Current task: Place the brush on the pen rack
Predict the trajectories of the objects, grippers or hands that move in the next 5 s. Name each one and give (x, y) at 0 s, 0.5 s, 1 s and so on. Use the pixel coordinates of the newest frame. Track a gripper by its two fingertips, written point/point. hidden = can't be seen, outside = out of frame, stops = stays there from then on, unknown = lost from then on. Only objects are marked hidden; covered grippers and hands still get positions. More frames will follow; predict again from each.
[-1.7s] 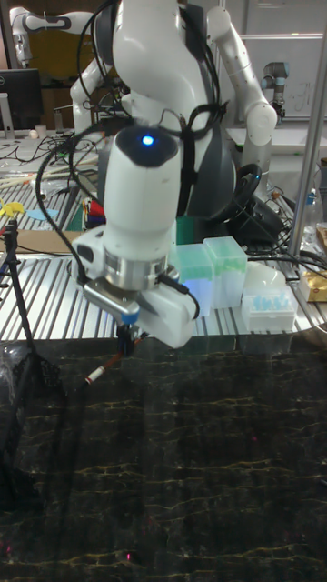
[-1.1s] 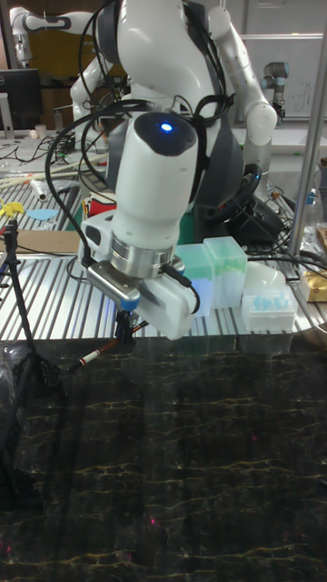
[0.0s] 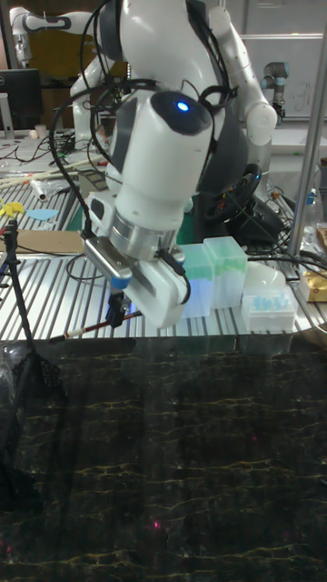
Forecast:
brown calligraphy brush: (106, 324) (105, 308) (104, 292) (96, 292) (85, 293) (83, 295) (81, 298) (82, 302) (84, 308) (85, 311) (85, 311)
robot gripper: (111, 321)/(115, 327) (112, 305)/(116, 311) (113, 289)/(116, 296) (105, 291)/(108, 297) (95, 292)/(98, 298) (93, 294)/(95, 301) (92, 297)/(94, 304) (92, 301)/(94, 308) (93, 307)/(95, 313) (94, 310)/(96, 317) (95, 310)/(96, 317)

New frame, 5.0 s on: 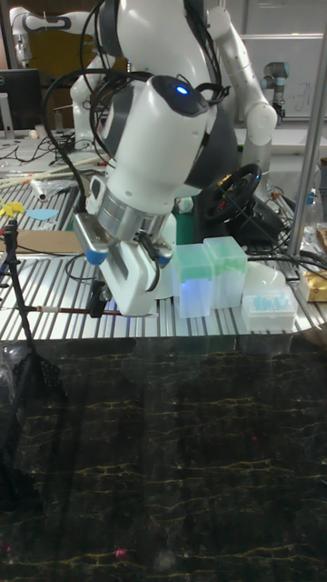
brown calligraphy brush: (85, 311) (83, 312) (80, 312) (79, 313) (79, 314) (80, 316) (78, 317) (76, 318) (75, 320) (72, 324) (65, 324)
robot gripper: (95, 310)/(96, 317) (91, 310)/(93, 318) (88, 310)/(90, 318) (87, 311)/(89, 319) (88, 313)/(89, 320) (88, 314)/(90, 321) (87, 315)/(88, 322) (85, 317)/(86, 324) (83, 318)/(84, 326) (80, 322)/(82, 329) (75, 323)/(77, 330)

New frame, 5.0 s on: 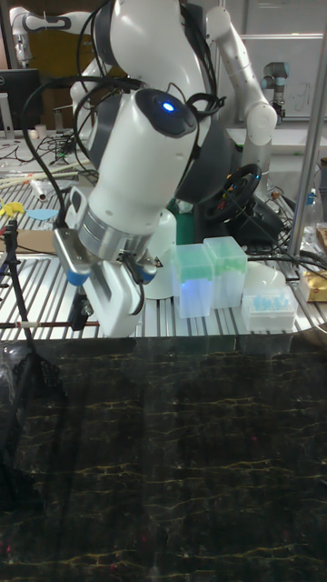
brown calligraphy brush: (65, 324) (65, 327) (63, 333) (49, 351) (35, 370) (21, 389) (8, 408) (3, 413) (4, 408) (5, 403) (6, 398)
robot gripper: (75, 323)/(77, 330) (75, 326)/(77, 333) (75, 326)/(77, 336) (73, 322)/(78, 341) (71, 318)/(79, 346) (69, 314)/(80, 350) (68, 310)/(80, 355) (71, 309)/(85, 355) (82, 312)/(95, 350) (94, 315)/(105, 345) (105, 318)/(115, 340)

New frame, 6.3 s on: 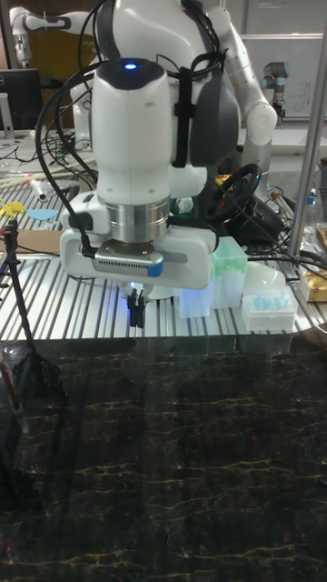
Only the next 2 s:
brown calligraphy brush: (9, 386) (8, 395) (6, 404) stops
robot gripper: (133, 326)/(141, 327) (145, 322)/(153, 323) (157, 319)/(164, 318) (158, 315)/(165, 315) (156, 309)/(163, 309)

